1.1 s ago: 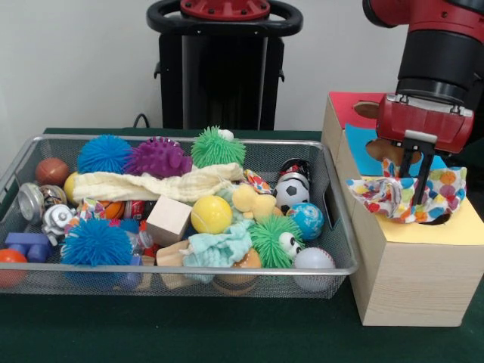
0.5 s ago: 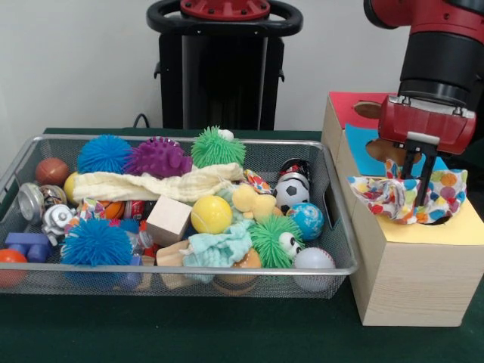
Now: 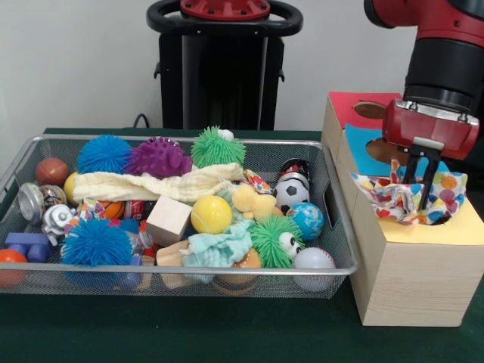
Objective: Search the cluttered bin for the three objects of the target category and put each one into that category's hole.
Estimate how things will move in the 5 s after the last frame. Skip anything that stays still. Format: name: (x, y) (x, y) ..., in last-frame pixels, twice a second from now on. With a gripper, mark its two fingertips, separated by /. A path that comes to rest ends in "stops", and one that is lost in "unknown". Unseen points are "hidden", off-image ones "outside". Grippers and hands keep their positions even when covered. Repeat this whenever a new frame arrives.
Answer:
colorful polka-dot cloth: (412, 197) (413, 197) (414, 197) (418, 199) (422, 201) (424, 202) stops
gripper: (410, 204)/(410, 204) (410, 206)/(410, 206) (411, 211)/(411, 211) (418, 218)/(418, 218) (425, 221)/(425, 221) (429, 223)/(429, 223) stops

